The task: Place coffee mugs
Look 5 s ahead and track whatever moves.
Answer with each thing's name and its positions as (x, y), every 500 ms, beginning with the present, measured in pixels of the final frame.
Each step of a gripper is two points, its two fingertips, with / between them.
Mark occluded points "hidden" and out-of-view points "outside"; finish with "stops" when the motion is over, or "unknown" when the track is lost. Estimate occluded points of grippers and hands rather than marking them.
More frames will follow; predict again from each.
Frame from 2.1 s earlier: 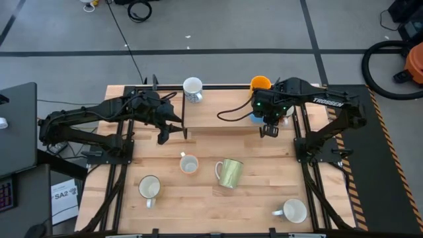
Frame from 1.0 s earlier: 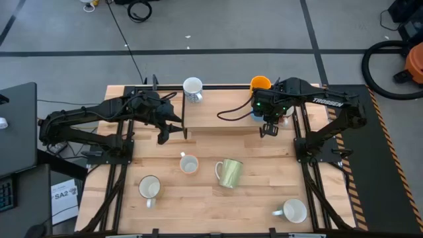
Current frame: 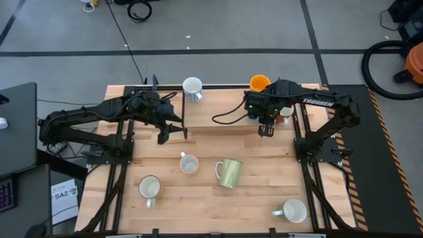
robot's left gripper: (183, 122)/(183, 130) (183, 122)/(183, 130) (183, 122)/(183, 130) (183, 122)/(183, 130) (183, 122)/(183, 130) (183, 122)/(183, 130) (183, 122)/(183, 130) (182, 123)/(183, 129) (170, 142)/(174, 144) (170, 151)/(176, 153) (172, 161)/(179, 163)
robot's right gripper: (263, 122)/(264, 120) (263, 123)/(263, 119) (258, 122)/(259, 118) (256, 120)/(257, 119) (258, 118)/(259, 116) (258, 117)/(259, 114) (258, 118)/(260, 113) (260, 114)/(262, 109) (253, 114)/(254, 109) (251, 118)/(252, 113) (245, 121)/(247, 115)

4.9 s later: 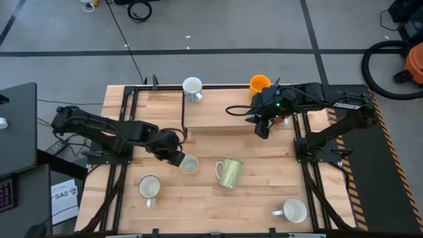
yellow patterned mug with white handle: (189, 164) (189, 164) (188, 165) (186, 167) (182, 169) (179, 164) stops
robot's left gripper: (172, 159)/(178, 162) (178, 163)/(184, 166) (178, 165)/(185, 168) (179, 165)/(180, 167) (180, 165)/(179, 167) (183, 157)/(182, 158) (184, 155)/(182, 158) (186, 154)/(182, 160) (181, 152)/(178, 159) (173, 156)/(174, 163) (170, 157)/(173, 163)

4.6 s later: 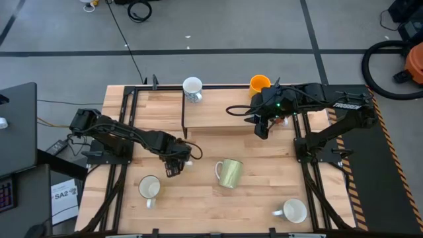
yellow patterned mug with white handle: (178, 163) (177, 164) (178, 164) (187, 154) (195, 130) (191, 115) (190, 109) (191, 109) stops
robot's left gripper: (172, 157)/(174, 164) (170, 158)/(173, 162) (174, 156)/(175, 158) (187, 146)/(188, 148) (192, 118)/(192, 119) (186, 102)/(186, 103) stops

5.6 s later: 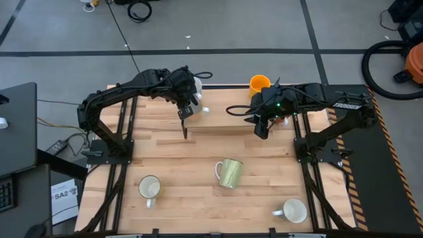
robot's left gripper: (188, 99)/(189, 103) (188, 99)/(189, 103) (187, 98)/(188, 102) (182, 97)/(183, 101) (173, 98)/(175, 102) stops
robot's right gripper: (244, 120)/(246, 115) (244, 120)/(246, 115) (244, 120)/(246, 115) (245, 119)/(246, 114) (260, 96)/(263, 91) (292, 85)/(297, 81) (295, 94)/(300, 92) (294, 102)/(299, 100) (292, 106)/(296, 105) (290, 110)/(295, 108) (290, 112)/(294, 110)

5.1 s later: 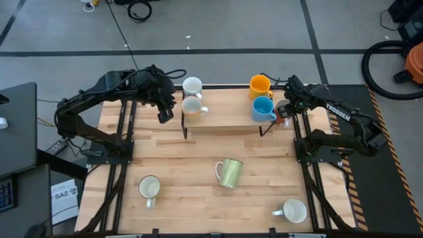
red and white mug: (283, 112) (284, 113) (284, 112) (288, 99) (291, 81) (295, 63) (286, 58) (243, 61) (234, 72) (226, 83) (219, 92)
robot's left gripper: (174, 99)/(176, 103) (172, 98)/(174, 102) (156, 111)/(157, 115) (160, 122)/(161, 126) (167, 125)/(168, 129) stops
robot's right gripper: (290, 112)/(294, 110) (291, 110)/(291, 110) (292, 107)/(292, 107) (295, 95)/(295, 95) (304, 73)/(305, 73) (306, 58)/(307, 58) (297, 54)/(297, 54) (253, 55)/(254, 55) (230, 68)/(231, 68) (230, 79)/(230, 79) (226, 83)/(226, 83)

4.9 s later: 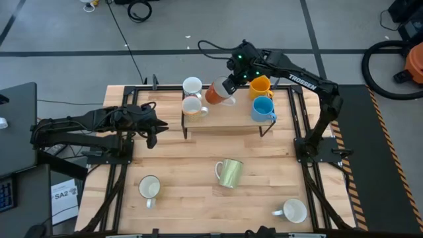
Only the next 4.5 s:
robot's right gripper: (226, 83)/(227, 83) (227, 83)/(227, 82) (223, 85)/(224, 85) (224, 84)/(224, 83) (223, 83)/(224, 83) (221, 82)/(223, 81) (221, 82)/(223, 81) (220, 83)/(224, 80) (217, 80)/(222, 77) (215, 79)/(220, 76)

